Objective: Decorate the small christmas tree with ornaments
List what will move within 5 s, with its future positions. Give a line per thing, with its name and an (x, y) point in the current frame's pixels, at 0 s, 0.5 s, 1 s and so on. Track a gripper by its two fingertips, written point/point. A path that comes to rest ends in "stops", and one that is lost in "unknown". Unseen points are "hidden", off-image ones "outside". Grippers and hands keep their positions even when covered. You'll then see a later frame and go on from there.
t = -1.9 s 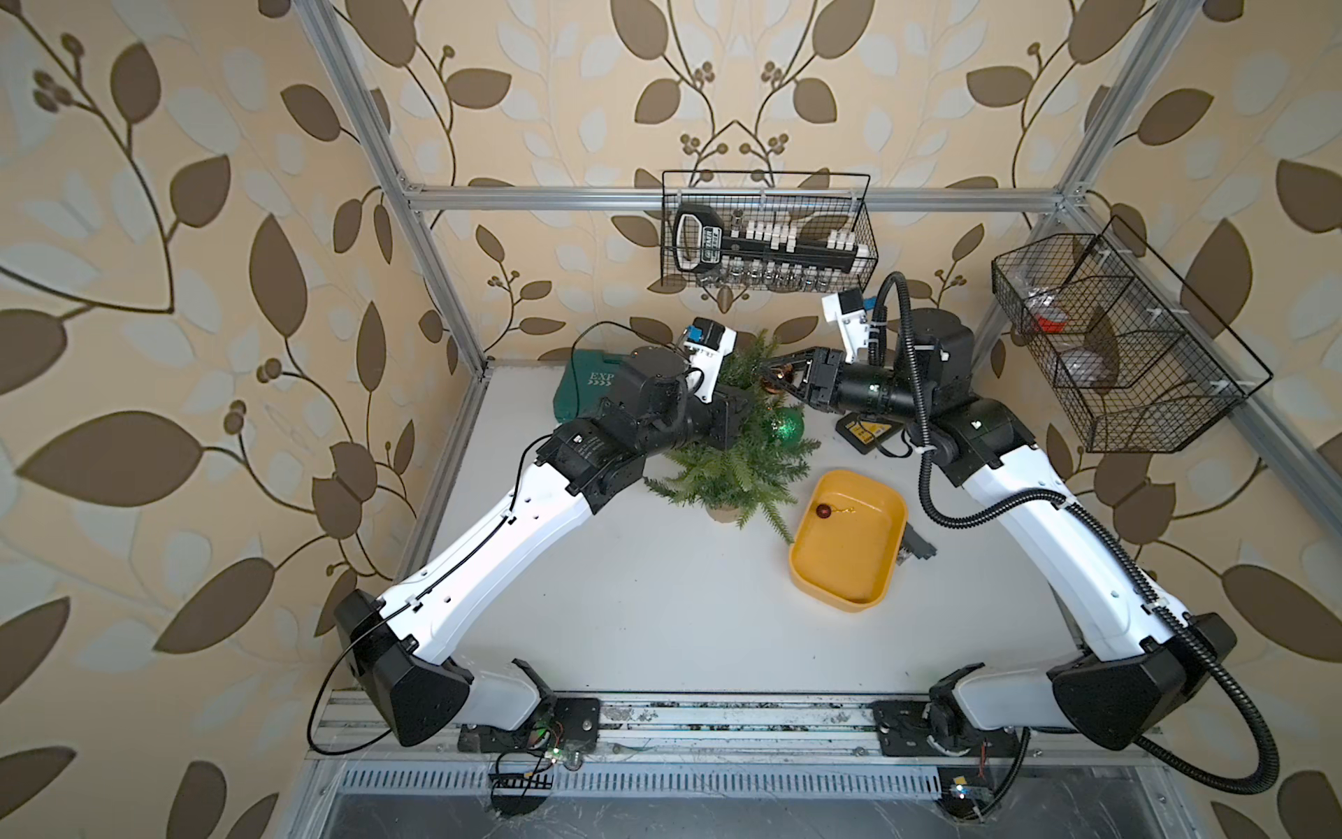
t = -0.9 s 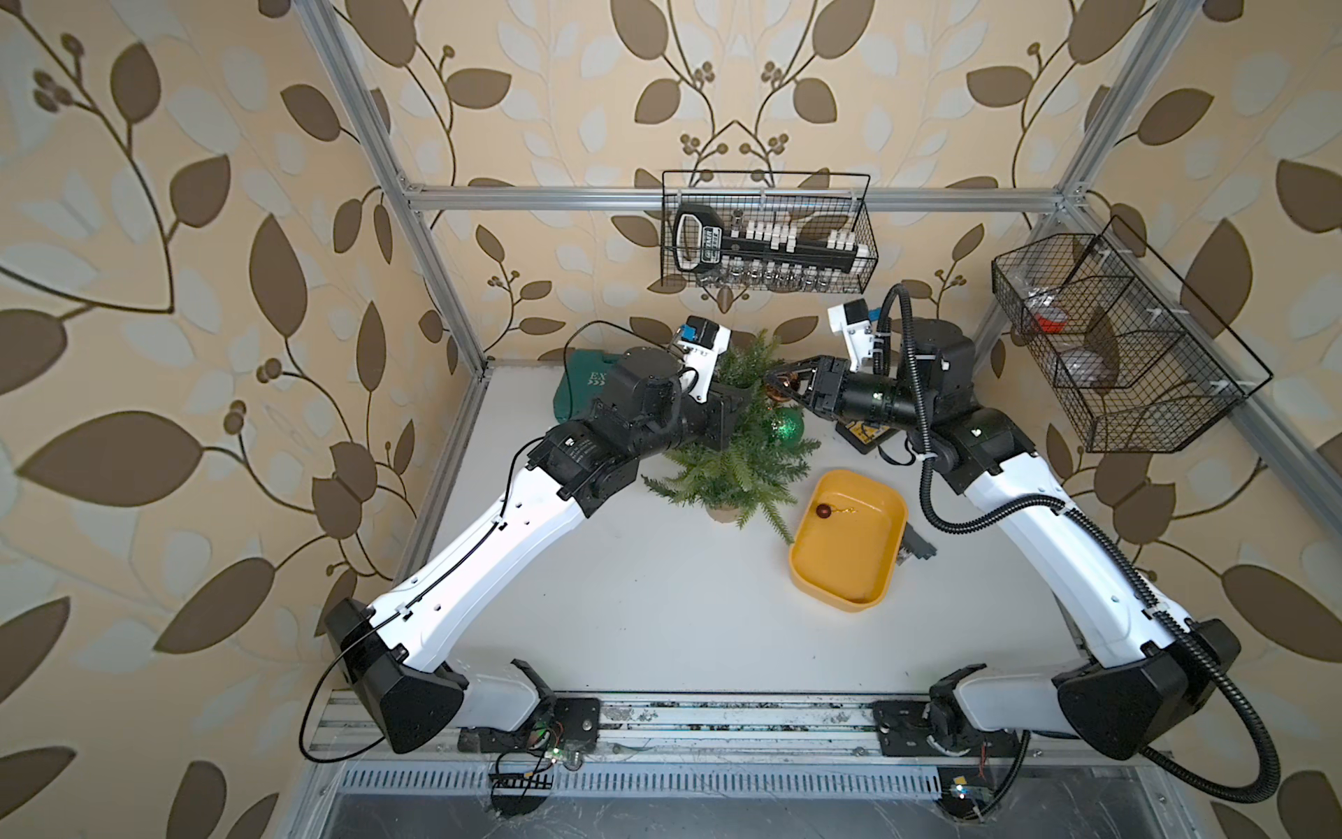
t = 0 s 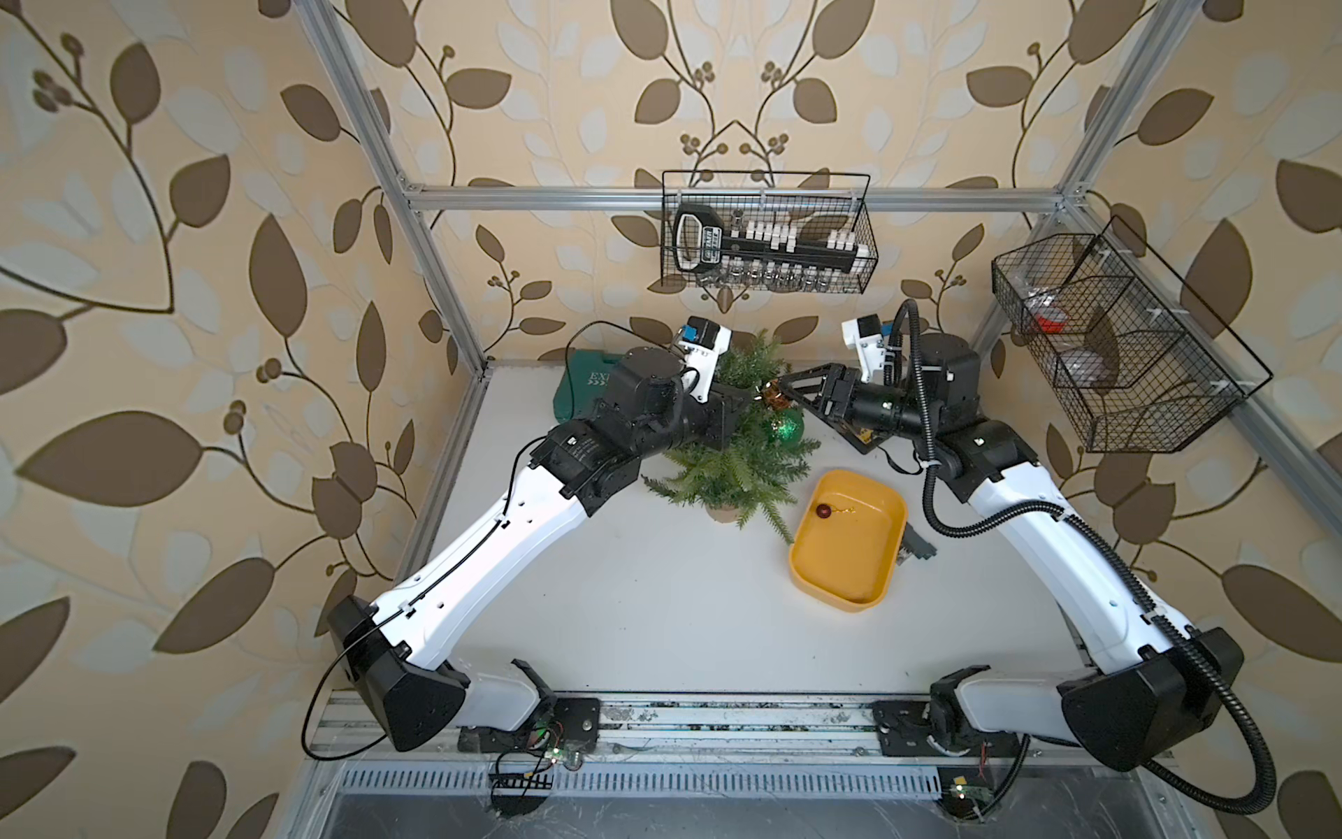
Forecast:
robot's left gripper: (748, 397)/(749, 397) (732, 396)/(753, 403) (710, 414)/(744, 425) (674, 478)/(707, 489) (648, 529)/(681, 534) stops
robot's right gripper: (780, 381)/(793, 393) (822, 380)/(835, 392) (843, 421)/(860, 433) (844, 479)/(862, 489) (828, 517)/(845, 529) (824, 514)/(845, 527) (822, 505)/(843, 518) (835, 506)/(857, 517) (834, 497)/(855, 507) stops

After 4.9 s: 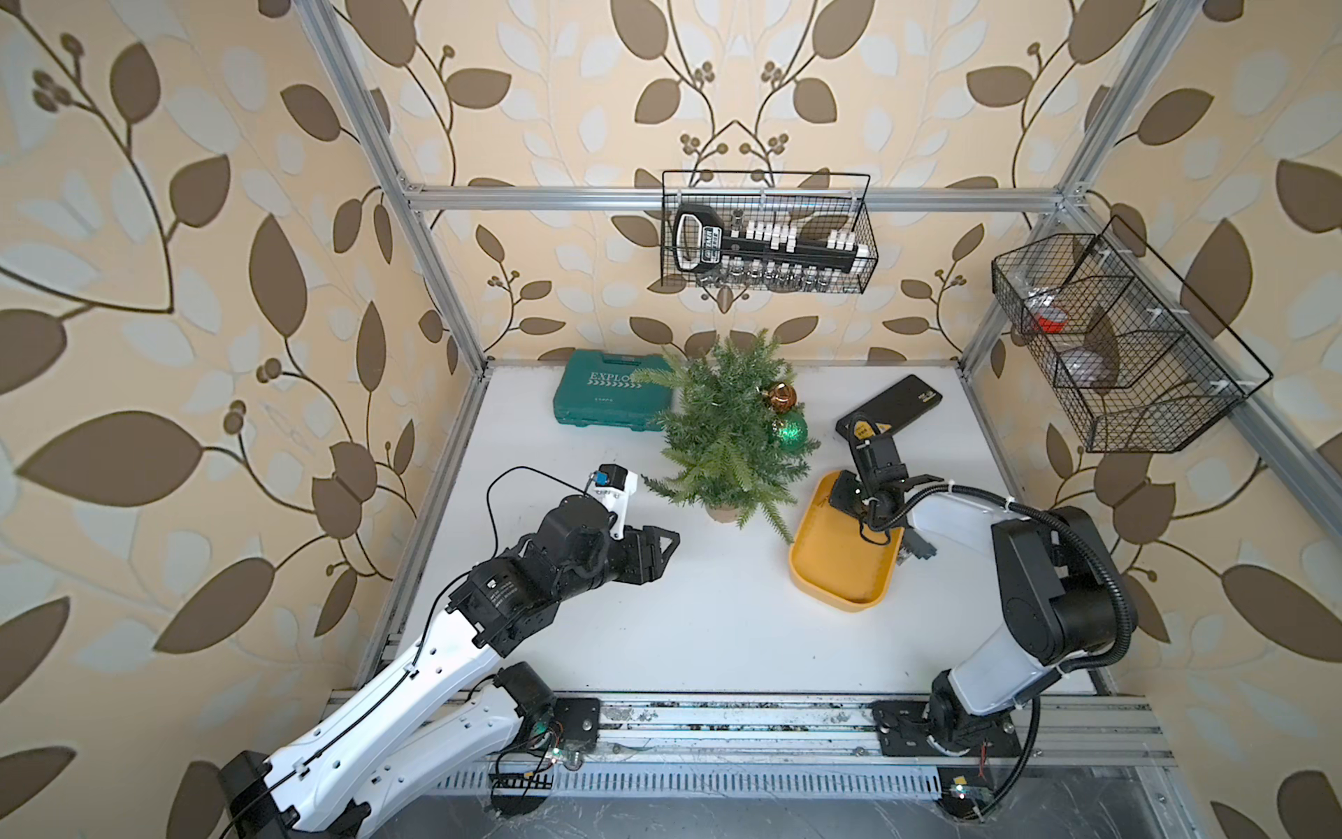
small red ball ornament: hidden hidden hidden (853, 487) (815, 479) (763, 468) (743, 461) (740, 461) stops
robot's left gripper: (646, 536)/(678, 539) (647, 537)/(679, 539) (647, 536)/(678, 539) (658, 528)/(686, 532) (666, 509)/(691, 514) (669, 511)/(691, 517) (661, 505)/(687, 513) (692, 495)/(718, 509) (706, 493)/(721, 501) (700, 493)/(701, 494) (687, 488)/(688, 489)
robot's right gripper: (834, 495)/(850, 503) (836, 496)/(848, 502) (839, 488)/(851, 494) (854, 493)/(867, 496) (815, 497)/(828, 491) (754, 487)/(767, 477) (737, 465)/(751, 457) (737, 469)/(752, 462) stops

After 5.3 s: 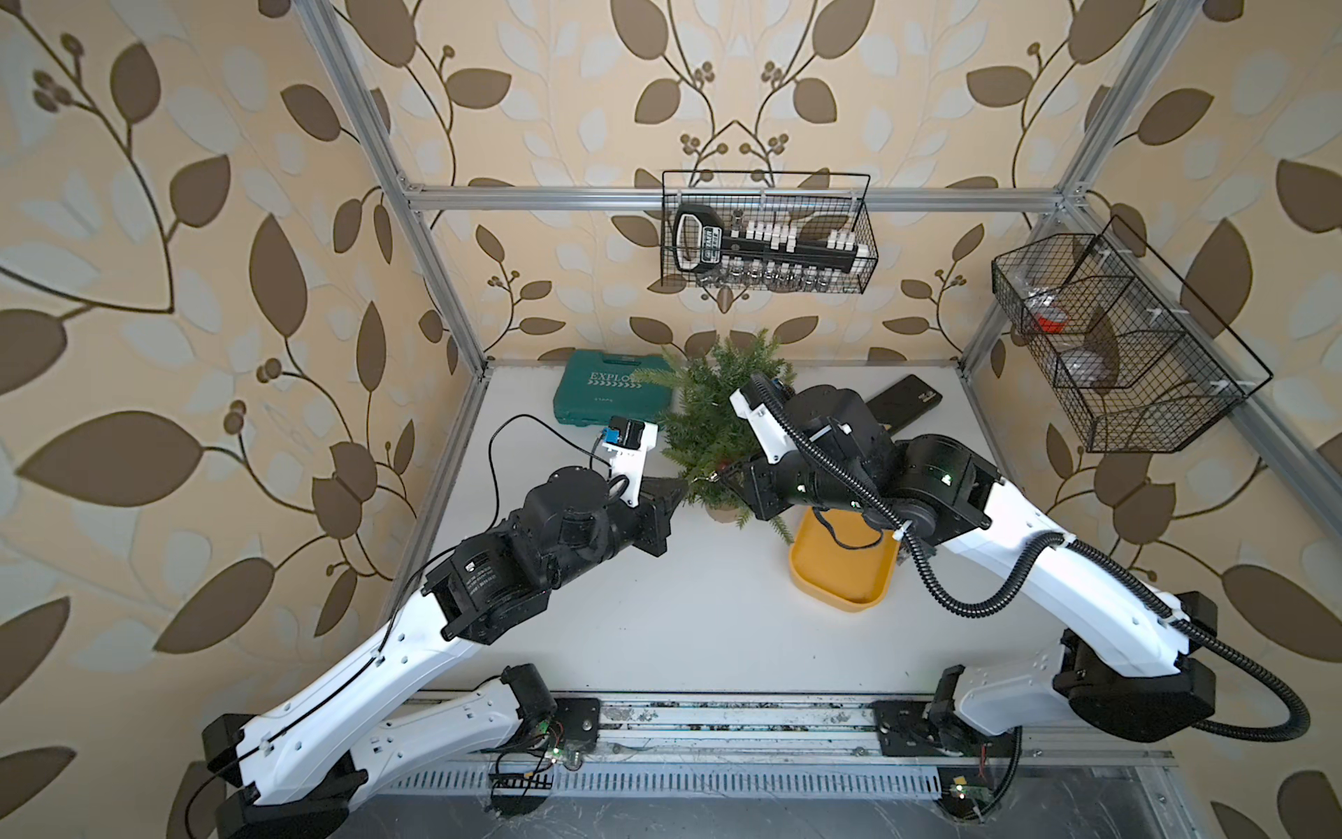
small red ball ornament: (728, 470) (720, 460) (724, 459) (731, 461) (741, 469) (732, 485) (718, 496) stops
robot's left gripper: (685, 486)/(687, 486) (689, 482)/(690, 483) (692, 482)/(693, 482) (694, 481)/(695, 481) (698, 479)/(699, 480) (698, 478)/(699, 479) (701, 476)/(702, 476) (683, 473)/(704, 479) (659, 491)/(693, 500) (632, 517)/(687, 528) (586, 535)/(643, 528)
robot's right gripper: (721, 477)/(736, 469) (717, 466)/(732, 459) (720, 460)/(736, 454) (724, 465)/(740, 459) (736, 470)/(752, 464) (732, 472)/(748, 467) (731, 487)/(751, 480) (753, 499)/(783, 488) (776, 511)/(819, 493) (799, 535)/(846, 517) (849, 512)/(903, 520)

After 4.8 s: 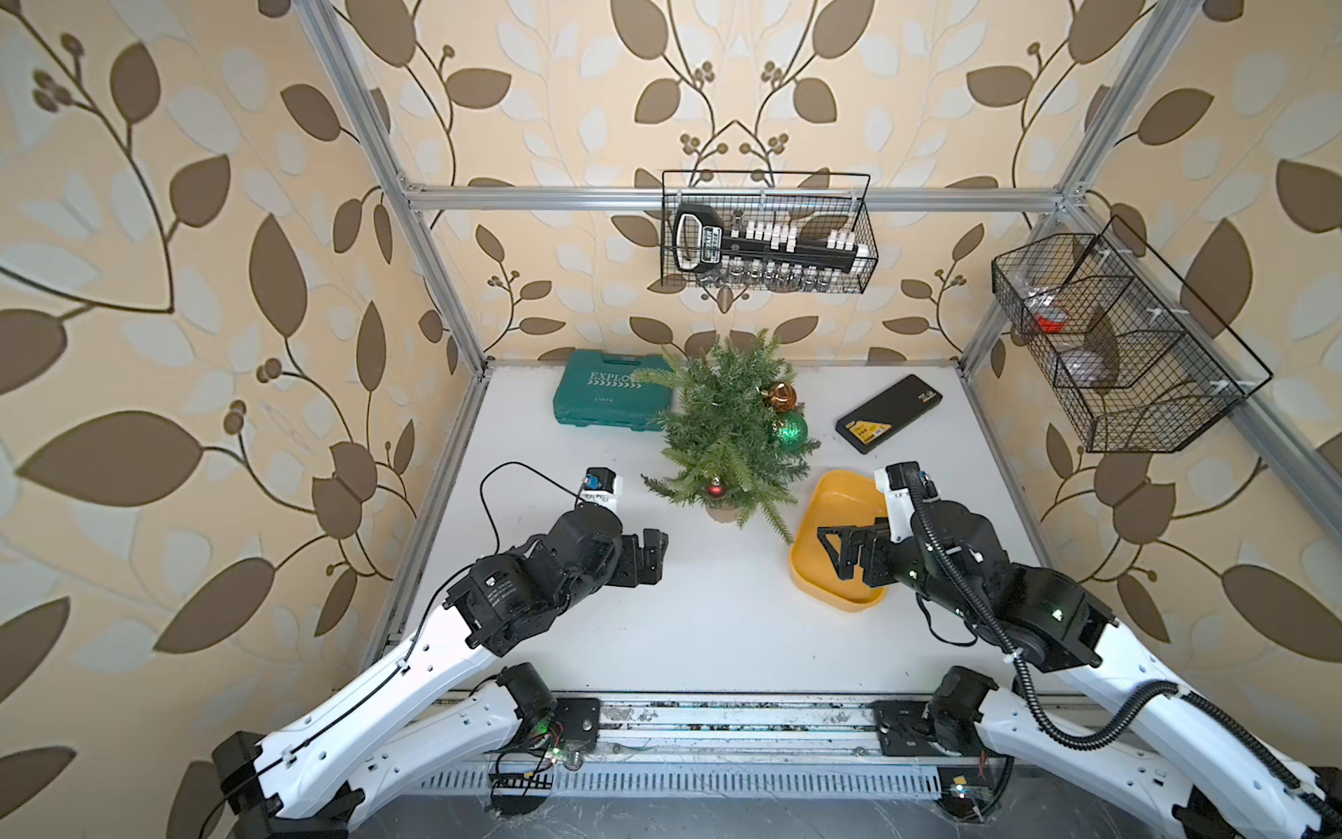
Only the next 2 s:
robot's left gripper: (607, 536)/(664, 539) (563, 516)/(620, 505) (507, 483)/(560, 468) (515, 495)/(565, 483) (534, 502)/(584, 495)
robot's right gripper: (820, 532)/(873, 525) (910, 488)/(962, 517) (934, 475)/(987, 504) (928, 479)/(980, 505) (910, 479)/(964, 499)

